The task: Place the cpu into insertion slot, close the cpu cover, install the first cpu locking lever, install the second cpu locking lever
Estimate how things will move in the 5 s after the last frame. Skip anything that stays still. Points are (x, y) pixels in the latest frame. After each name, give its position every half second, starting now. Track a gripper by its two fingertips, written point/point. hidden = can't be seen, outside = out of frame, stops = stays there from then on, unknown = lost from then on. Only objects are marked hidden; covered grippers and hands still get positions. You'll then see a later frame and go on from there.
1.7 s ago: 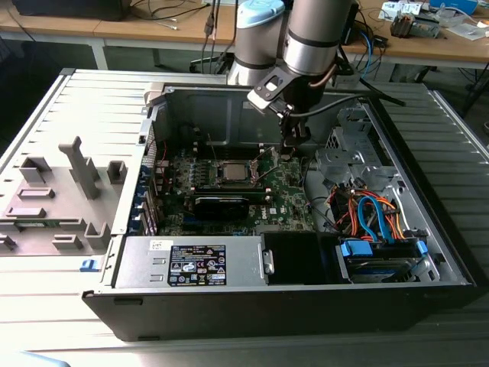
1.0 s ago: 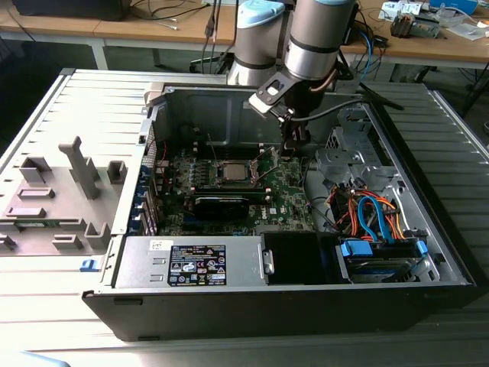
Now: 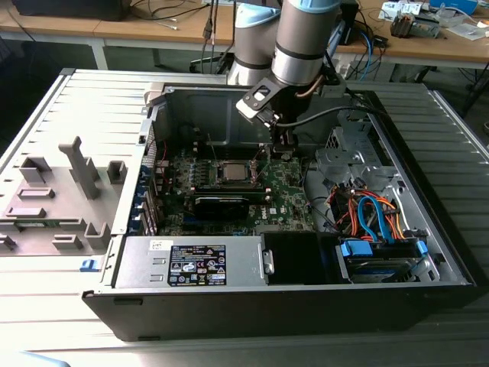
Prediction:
metal cpu cover: (261, 162) (257, 162) (248, 165) (236, 172) stops
gripper: (277, 158)/(277, 158) (267, 158)/(267, 158) (259, 158)/(259, 158) (255, 158)/(255, 158) (246, 159)/(246, 159) (238, 161)/(238, 161) (234, 163)/(234, 163) (232, 165)/(232, 165) (228, 169)/(228, 168) stops

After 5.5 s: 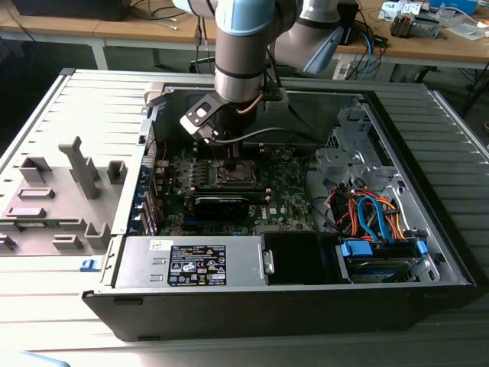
gripper: (231, 168)/(231, 168) (235, 167)/(235, 167) (236, 164)/(236, 164) (236, 162)/(236, 162) (236, 162)/(236, 162) (236, 160)/(236, 160) stops

